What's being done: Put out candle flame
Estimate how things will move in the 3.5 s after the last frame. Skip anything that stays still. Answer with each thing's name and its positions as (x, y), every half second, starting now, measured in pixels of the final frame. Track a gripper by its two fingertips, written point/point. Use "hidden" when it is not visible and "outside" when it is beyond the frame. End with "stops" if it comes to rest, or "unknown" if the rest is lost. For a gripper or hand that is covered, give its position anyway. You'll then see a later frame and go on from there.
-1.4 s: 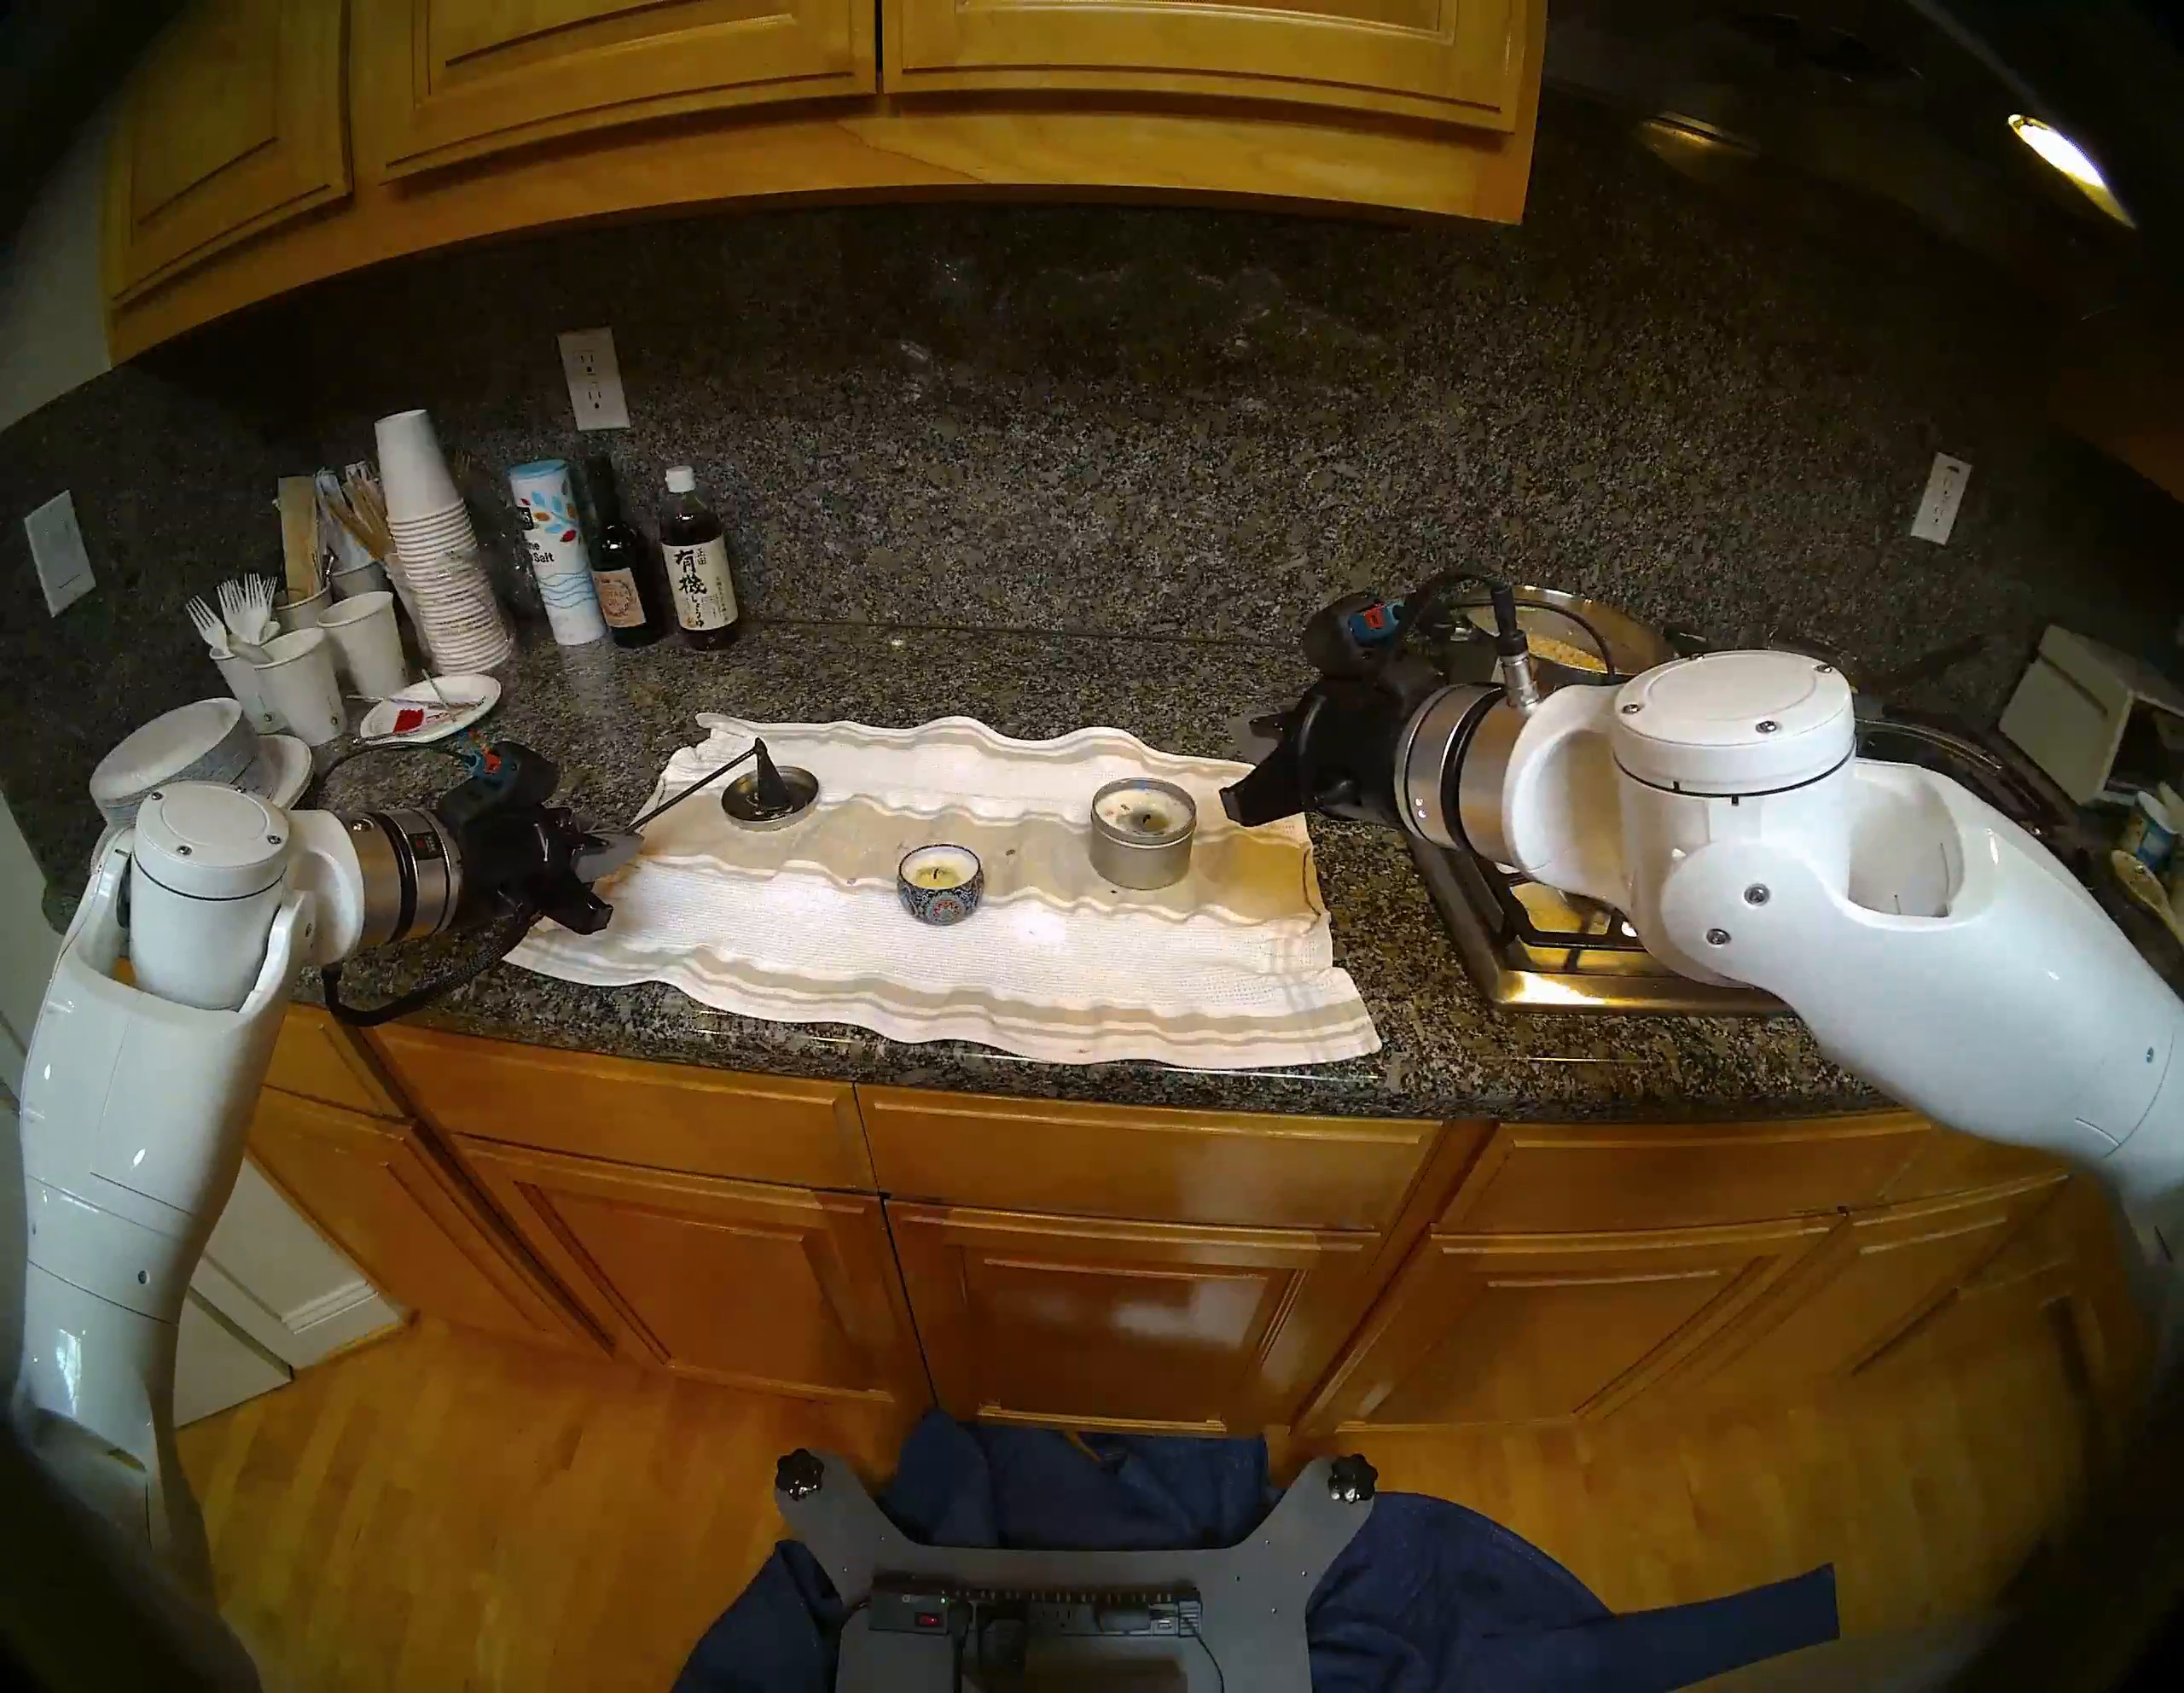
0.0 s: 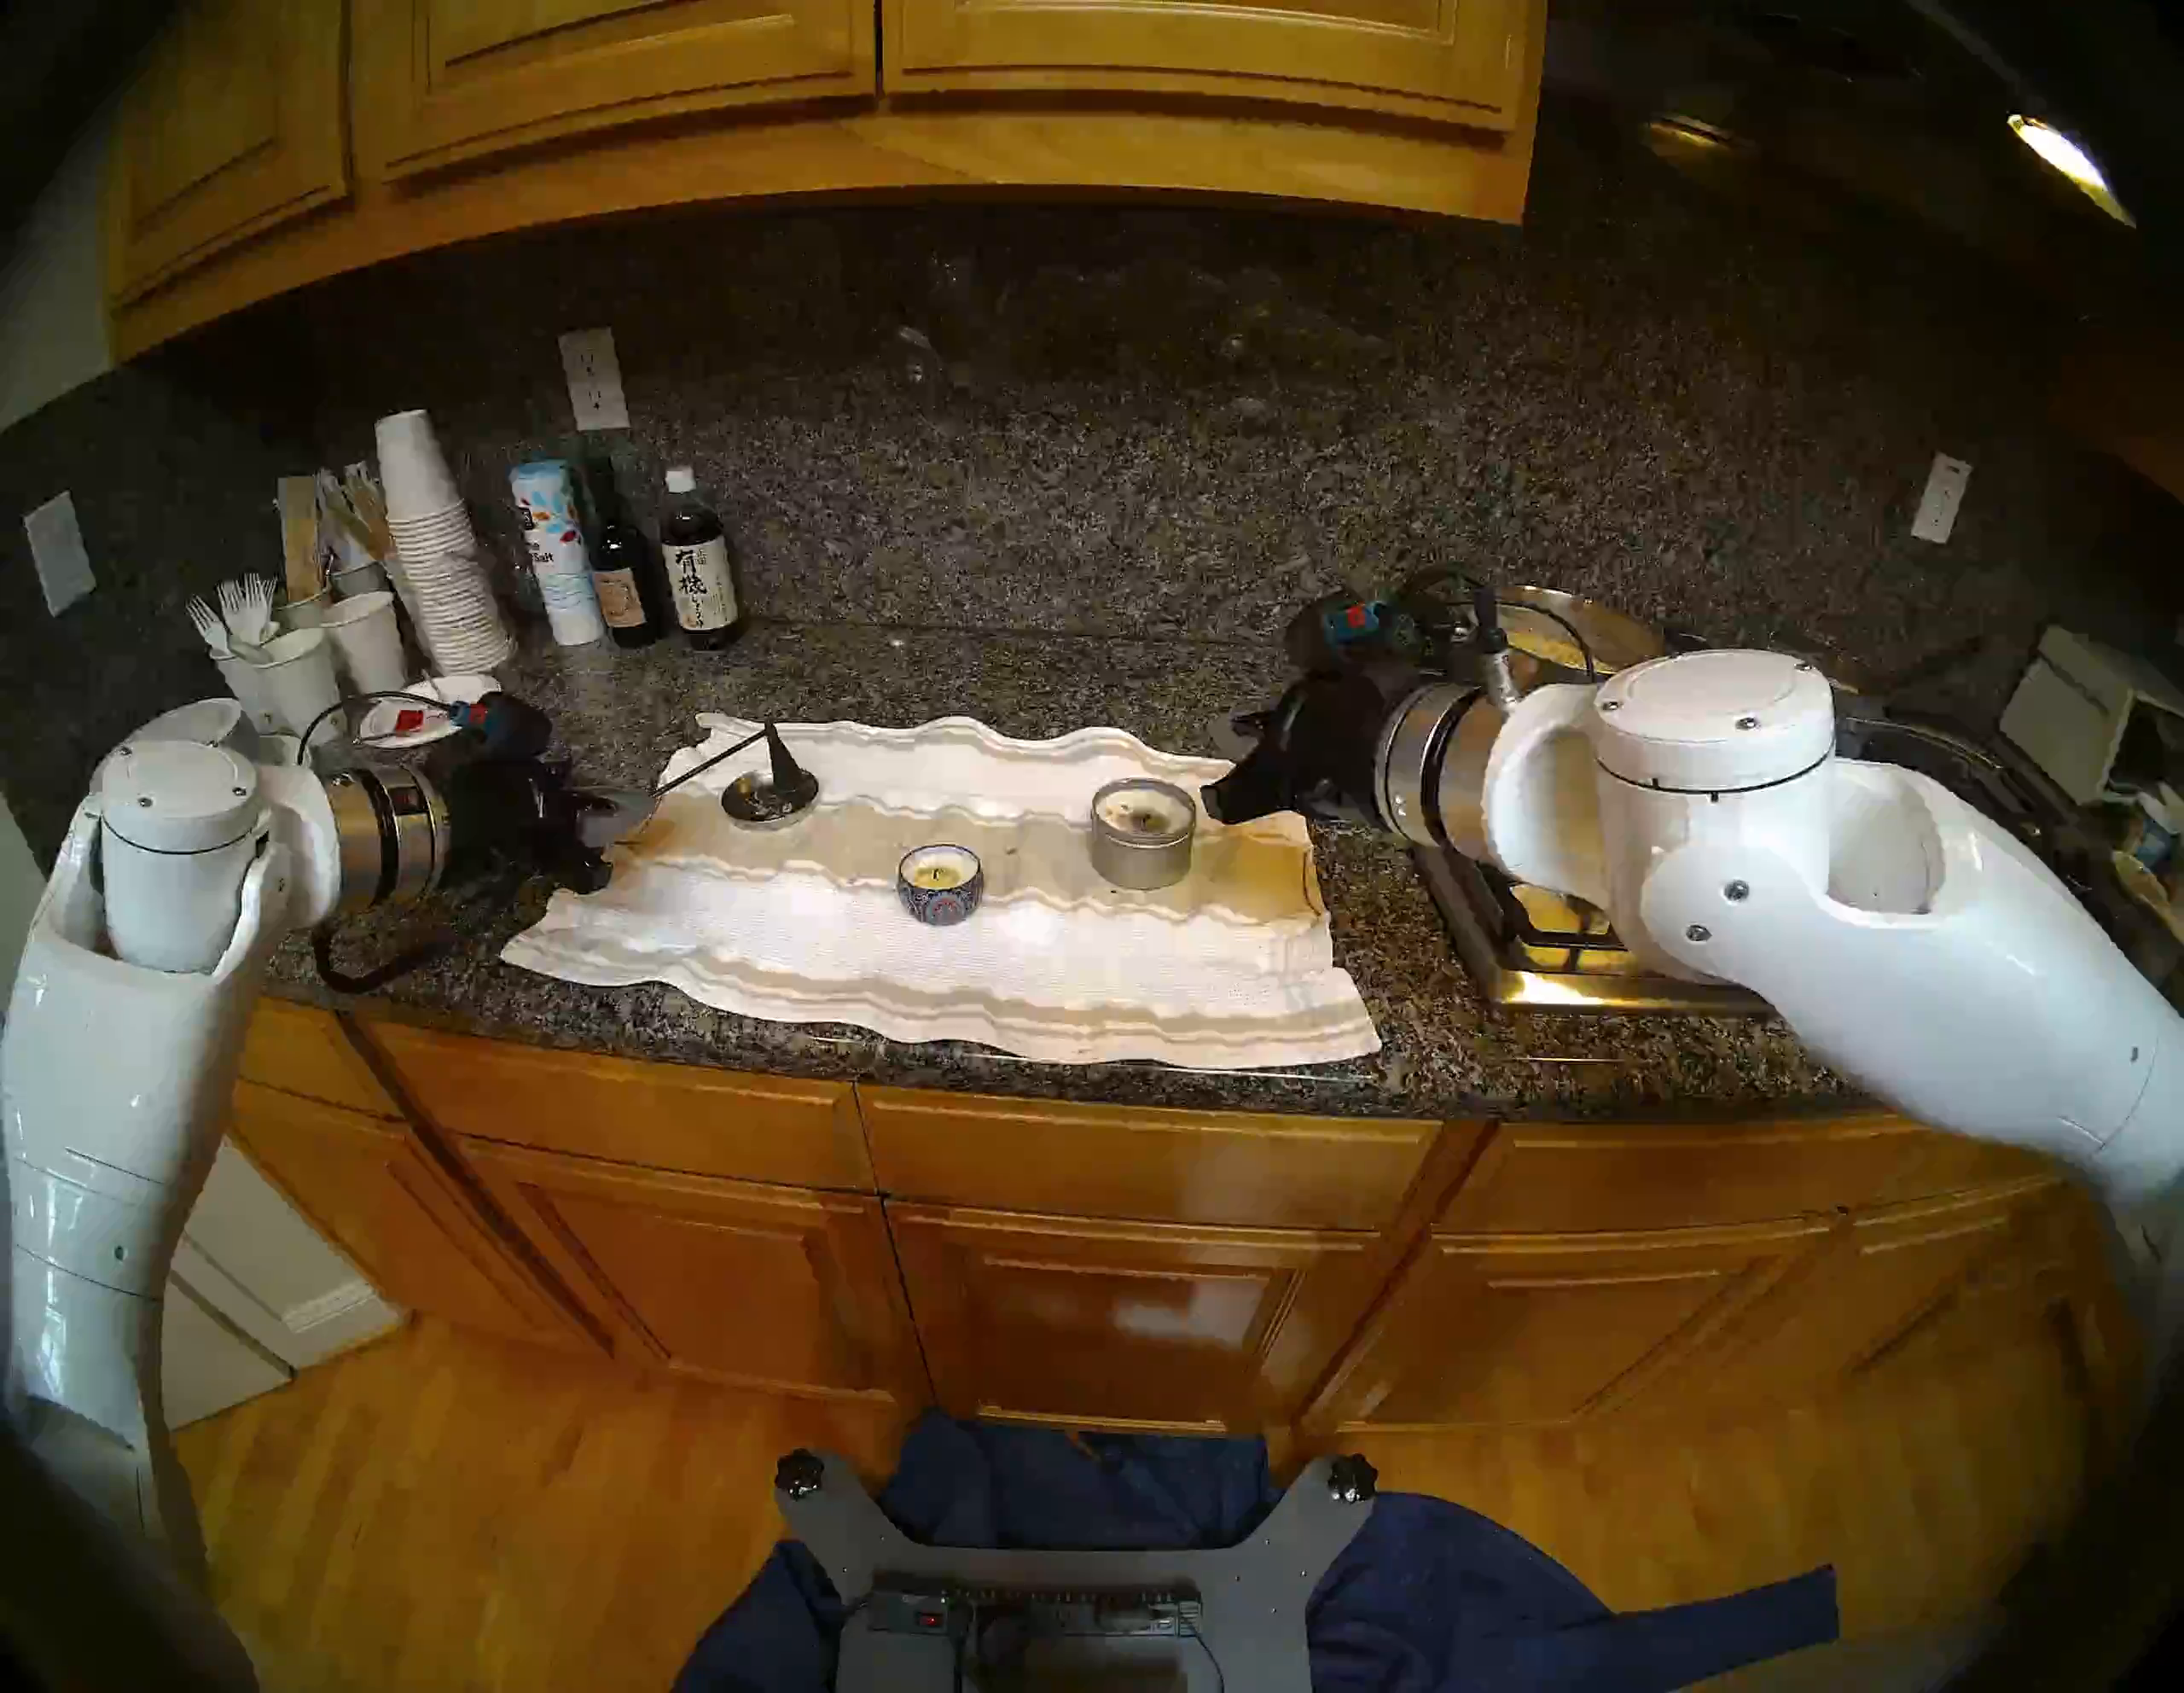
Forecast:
black long-handled candle snuffer: (713, 771) (699, 797) (672, 843) stops
robot's left gripper: (599, 796)/(613, 808) (606, 823)/(609, 826) (604, 817)/(624, 833) (598, 727)/(645, 769) (641, 591)/(717, 657) (679, 570)/(758, 628) (676, 555)/(759, 609) (673, 552)/(758, 604)
robot's right gripper: (1255, 728)/(1252, 730) (1258, 728)/(1255, 730) (1259, 729)/(1257, 730) (1259, 731)/(1256, 732) (1273, 704)/(1271, 706) (1300, 666)/(1276, 679) (1332, 634)/(1228, 690) (1331, 631)/(1227, 687)

